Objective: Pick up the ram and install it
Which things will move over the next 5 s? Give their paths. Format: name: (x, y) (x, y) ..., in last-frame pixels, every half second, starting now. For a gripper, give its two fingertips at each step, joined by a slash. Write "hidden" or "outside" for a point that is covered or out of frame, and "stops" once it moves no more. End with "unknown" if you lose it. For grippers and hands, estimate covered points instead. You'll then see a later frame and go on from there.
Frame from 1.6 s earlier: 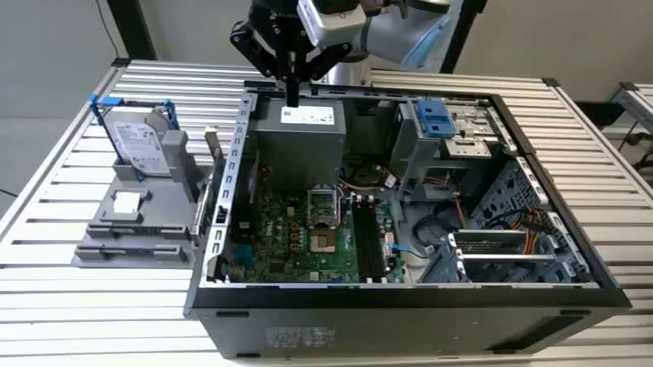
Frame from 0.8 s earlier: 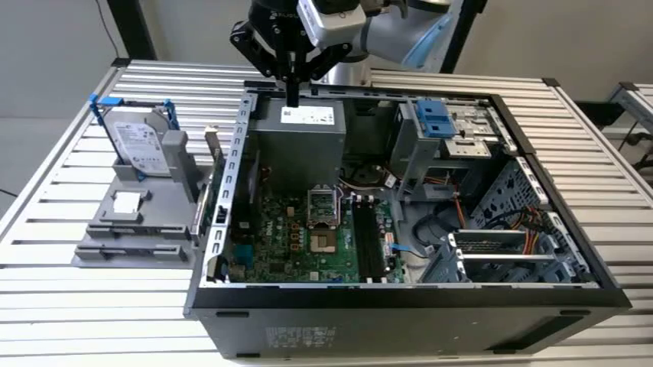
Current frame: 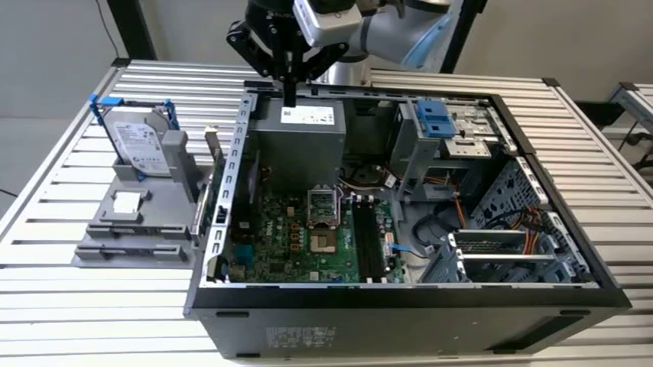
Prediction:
gripper: (292, 102)/(292, 102) (278, 102)/(278, 102) (260, 101)/(260, 101) (243, 100)/(243, 100) (225, 99)/(225, 99) (202, 99)/(202, 99) (183, 98)/(183, 98) (163, 97)/(163, 97) (144, 97)/(144, 97) (123, 96)/(123, 96) (118, 96)/(118, 96)

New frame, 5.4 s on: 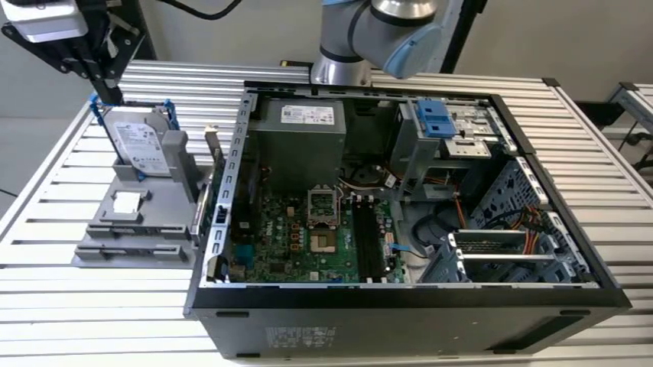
gripper: (114, 99)/(114, 99) (105, 110)/(105, 110) (98, 120)/(98, 120) (94, 124)/(94, 124) (86, 131)/(86, 131) (76, 136)/(76, 136) (68, 137)/(68, 137) stops

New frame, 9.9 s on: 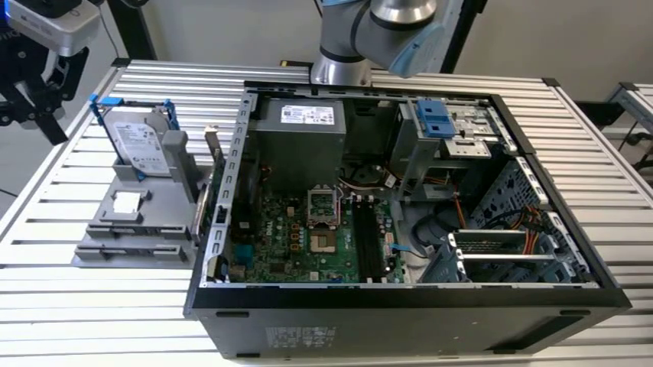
gripper: (56, 137)/(56, 137) (56, 136)/(56, 136) (55, 136)/(55, 136) (54, 137)/(54, 137) (56, 137)/(56, 137) (61, 137)/(61, 137) (64, 137)/(64, 137) (64, 137)/(64, 137) (64, 137)/(64, 137) (64, 137)/(64, 137) (74, 102)/(37, 158)

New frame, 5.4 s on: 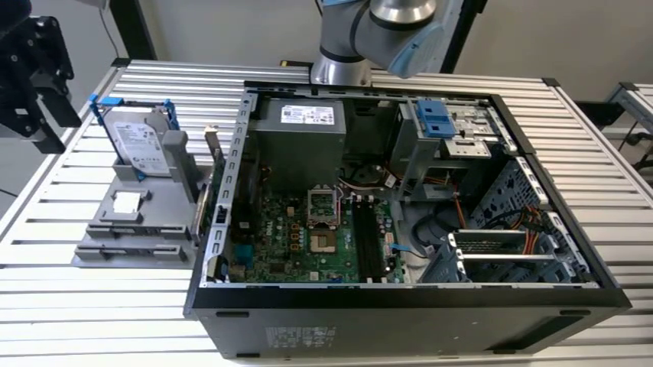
gripper: (73, 102)/(38, 158) (79, 108)/(48, 164) (84, 116)/(57, 172) (86, 122)/(61, 178) (88, 128)/(64, 185) (89, 139)/(65, 198) (88, 151)/(65, 212) (92, 159)/(67, 220) (97, 164)/(69, 225) (101, 170)/(72, 230) (105, 175)/(77, 235)

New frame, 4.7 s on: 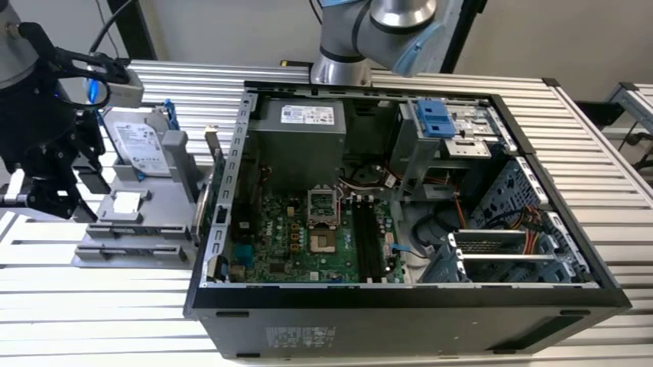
gripper: (102, 172)/(74, 232) (106, 177)/(78, 236) (111, 181)/(84, 240) (115, 185)/(89, 244) (119, 190)/(92, 248) (123, 194)/(97, 251) (126, 198)/(100, 255) (129, 202)/(103, 259) (131, 206)/(106, 263) (133, 210)/(109, 266) (136, 211)/(113, 265)

